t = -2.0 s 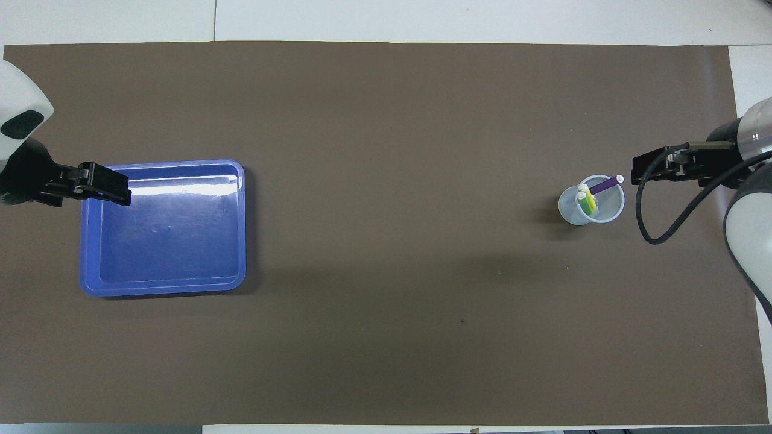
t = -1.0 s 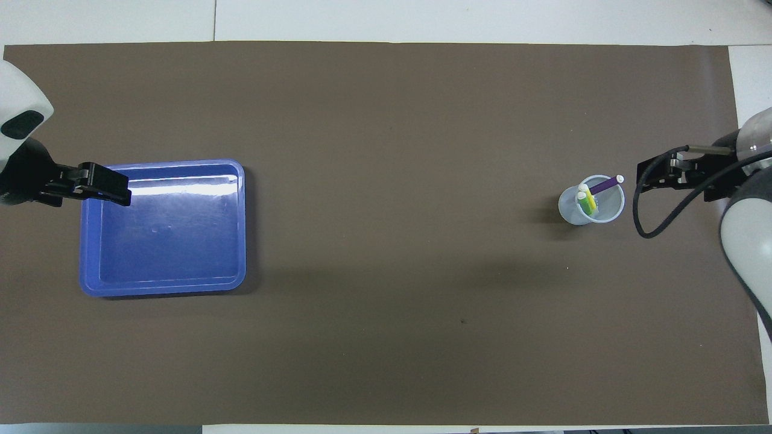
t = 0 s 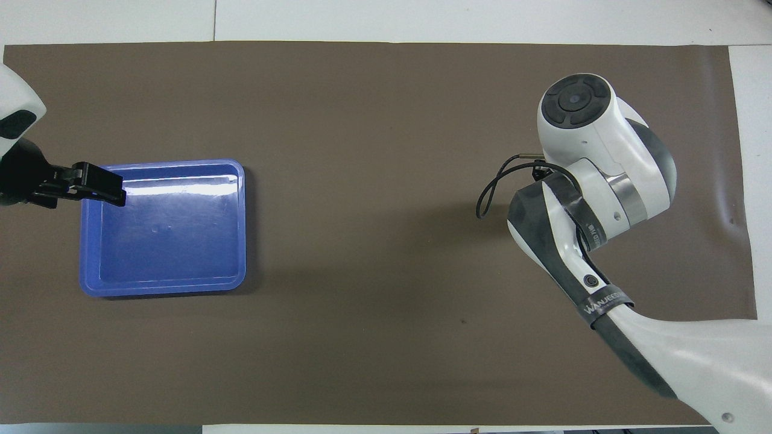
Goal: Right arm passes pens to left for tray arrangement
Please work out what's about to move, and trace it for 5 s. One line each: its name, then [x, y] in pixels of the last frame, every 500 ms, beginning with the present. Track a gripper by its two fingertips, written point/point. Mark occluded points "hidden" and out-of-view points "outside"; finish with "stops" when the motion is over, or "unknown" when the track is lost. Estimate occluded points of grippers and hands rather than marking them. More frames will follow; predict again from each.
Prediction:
green pen: hidden hidden hidden hidden hidden hidden hidden [546, 182] [450, 167] [353, 160] [293, 173]
robot's left gripper: [117, 197]/[52, 200] [162, 203]/[108, 217] [192, 214]/[176, 224] [189, 213]/[177, 221] [199, 203]/[157, 230] [187, 216]/[181, 220] [194, 208]/[172, 223] [213, 184]/[182, 226] [225, 152]/[214, 214] [238, 132]/[241, 203] [281, 137]/[283, 209]
robot's right gripper: [607, 189]/[562, 184] [591, 196]/[572, 193] [598, 196]/[578, 194] [598, 198]/[578, 196] [594, 200]/[582, 199] [596, 196]/[586, 195] [611, 188]/[600, 187] [576, 179]/[565, 175] [481, 166]/[472, 160] [378, 158]/[369, 148] [325, 174]/[316, 165]

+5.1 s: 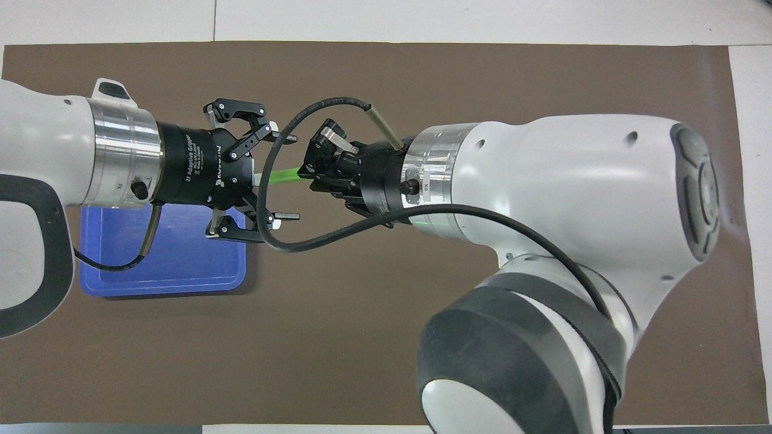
green pen: [283, 176] [280, 180] [279, 181] [279, 181] [279, 181] [278, 180] [276, 177] [270, 172] [255, 173] [184, 215] [168, 218]
robot's left gripper: [289, 141]/[291, 211] [288, 144]/[291, 208] [286, 147]/[288, 201] [279, 149]/[281, 196] [282, 160]/[283, 188] [281, 163]/[282, 187] [280, 171]/[281, 185] [273, 165]/[274, 178] [255, 160]/[254, 173] [186, 196]/[179, 202] [172, 205]/[163, 206]
robot's right gripper: [318, 179]/[309, 169] [312, 184]/[303, 174] [312, 184]/[303, 174] [313, 184]/[303, 174] [313, 184]/[303, 174] [313, 184]/[303, 174] [314, 180]/[305, 170] [329, 196]/[295, 163] [410, 195]/[356, 160] [495, 177]/[443, 152] [586, 178]/[528, 165]

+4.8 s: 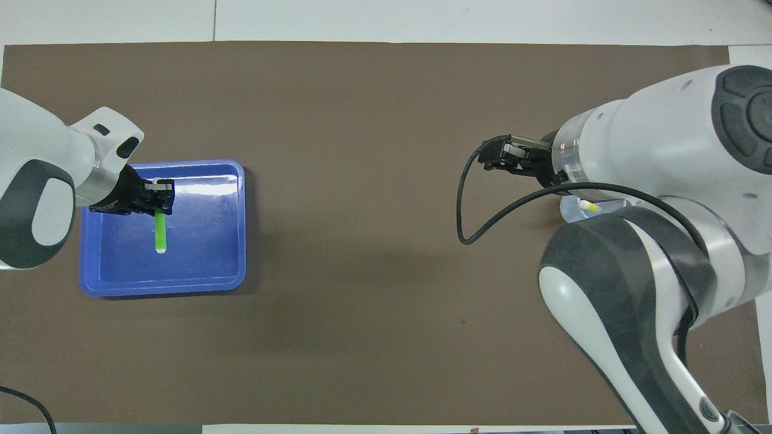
green pen: [160, 219] [181, 217] [195, 216] [198, 220] stops
yellow pen: [594, 209] [594, 209] [594, 209] hidden hidden hidden hidden hidden [502, 184] [391, 187] [299, 192]
robot's left gripper: [166, 208]/[157, 209] [187, 206]/[179, 206] [201, 207]/[193, 207] [201, 211]/[193, 211] [213, 211]/[178, 212] [207, 201]/[162, 203] [210, 176]/[160, 192] [222, 163]/[181, 204] [238, 142]/[218, 203] [238, 125]/[243, 194] [249, 129]/[266, 198]
robot's right gripper: [549, 180]/[493, 162] [644, 176]/[581, 171] [638, 189]/[582, 193] [606, 199]/[570, 201] [601, 202]/[573, 205] [605, 200]/[583, 203] [602, 197]/[592, 198] [608, 182]/[597, 181] [524, 180]/[514, 177] [417, 187]/[408, 180] [325, 195]/[317, 186]

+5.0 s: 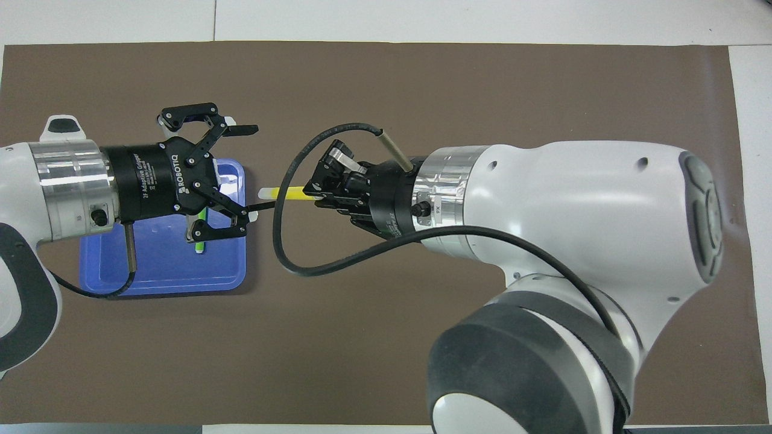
yellow pen: [293, 193] [279, 188] [278, 189] [277, 190] [277, 188] [269, 186] [242, 192] [151, 233] [140, 225] [156, 230] [163, 230]
robot's left gripper: [252, 130]/[268, 199] [267, 140]/[283, 208] [270, 144]/[284, 205] [274, 155]/[283, 197] [281, 176]/[284, 191] [278, 175]/[281, 189] [243, 174]/[244, 188] [153, 215]/[146, 222] [140, 222]/[130, 224] [163, 227]/[155, 228] [171, 223]/[143, 227]
robot's right gripper: [322, 195]/[314, 187] [309, 190]/[301, 181] [307, 192]/[299, 183] [307, 193]/[298, 184] [309, 189]/[300, 180] [325, 204]/[299, 181] [413, 202]/[363, 162] [529, 190]/[479, 168] [637, 189]/[590, 179] [657, 204]/[615, 198] [651, 206]/[614, 200]

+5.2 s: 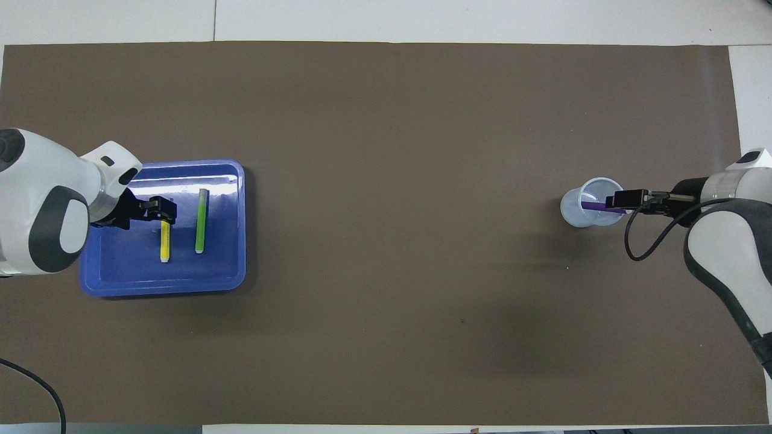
robot's left gripper: [168, 217]/[126, 222] [146, 177]/[100, 202] [170, 150]/[145, 208] [218, 122]/[209, 191] [219, 122]/[217, 192] [218, 130]/[227, 193] [196, 132]/[212, 191] [201, 139]/[216, 197] [203, 141]/[217, 199] [204, 143]/[218, 200] [218, 161]/[227, 219]
robot's right gripper: [648, 208]/[612, 203] [632, 210]/[611, 206] [621, 206]/[620, 206] [633, 203]/[612, 200] [637, 211]/[605, 206] [632, 214]/[604, 210] [623, 216]/[608, 214] [616, 214]/[615, 214] [626, 208]/[600, 203] [630, 220]/[588, 209] [629, 223]/[590, 212]

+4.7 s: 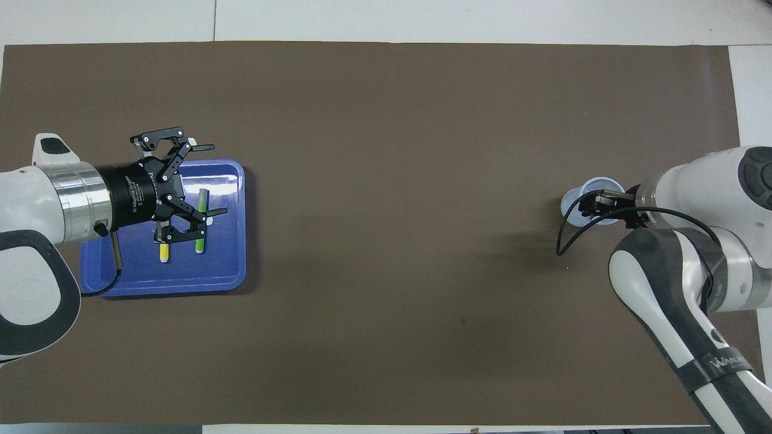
purple pen: hidden hidden hidden hidden hidden [541, 204] [434, 200] [363, 192] [331, 199] [310, 210] [297, 217]
robot's left gripper: [208, 147]/[220, 205] [220, 166]/[228, 224] [221, 168]/[228, 226] [221, 168]/[228, 226] [198, 149]/[210, 210] [193, 133]/[208, 198] [208, 103]/[216, 177] [266, 119]/[263, 187] [286, 136]/[270, 205] [303, 170]/[286, 236] [294, 178]/[278, 239]
robot's right gripper: [631, 222]/[590, 211] [626, 224]/[590, 214] [611, 222]/[595, 217] [601, 218]/[593, 216] [621, 216]/[612, 214] [562, 233]/[552, 233] [454, 217]/[444, 222] [402, 198]/[394, 207] [348, 215]/[341, 225] [333, 221]/[326, 232] [331, 222]/[324, 234]

